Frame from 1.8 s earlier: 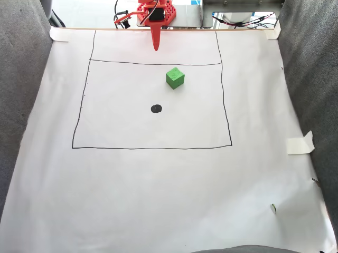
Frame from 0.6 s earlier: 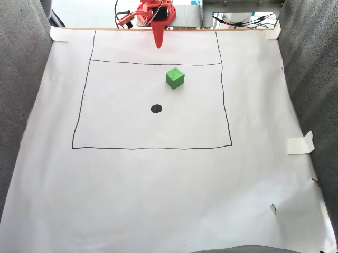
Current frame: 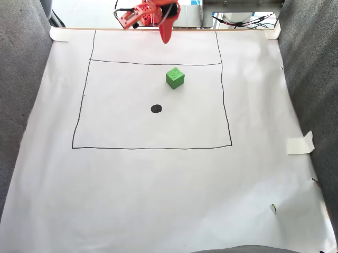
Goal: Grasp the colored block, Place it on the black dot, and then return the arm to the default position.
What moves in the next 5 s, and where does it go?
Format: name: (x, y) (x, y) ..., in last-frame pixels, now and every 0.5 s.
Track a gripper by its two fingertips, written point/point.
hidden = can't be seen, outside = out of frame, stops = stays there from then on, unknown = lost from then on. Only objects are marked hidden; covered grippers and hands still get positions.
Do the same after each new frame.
gripper: (165, 43)/(165, 43) (172, 52)/(172, 52) (170, 48)/(170, 48) (168, 47)/(168, 47) (169, 64)/(169, 64) (170, 72)/(182, 89) (173, 62)/(186, 85) (170, 67)/(183, 90) (169, 67)/(181, 91) (167, 68)/(178, 91) (168, 68)/(175, 84)

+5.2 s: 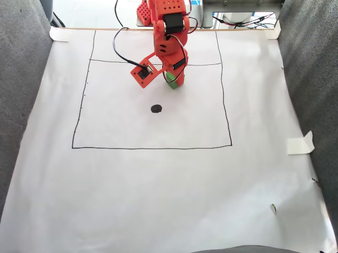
green block: (174, 78) (172, 76) (173, 79) (164, 84) (155, 93) (156, 97) (156, 100) (156, 103) stops
gripper: (168, 68)/(174, 81) (168, 68)/(171, 74) (172, 73)/(172, 79) (166, 81)/(164, 86) (158, 90)/(154, 95) (155, 95)/(151, 100) (156, 100)/(153, 105) (159, 102)/(156, 106) (155, 104)/(152, 109) (158, 102)/(155, 107) (158, 102)/(155, 107)

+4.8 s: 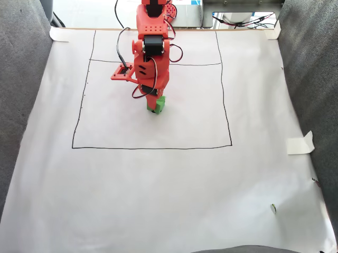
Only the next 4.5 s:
gripper: (158, 102)/(155, 106) (157, 103)/(154, 107) (157, 103)/(152, 110) (157, 100)/(149, 114) (170, 73)/(162, 95) (181, 32)/(181, 39) (166, 34)/(166, 34) (157, 43)/(157, 43) (154, 53)/(154, 53) (154, 54)/(154, 54)

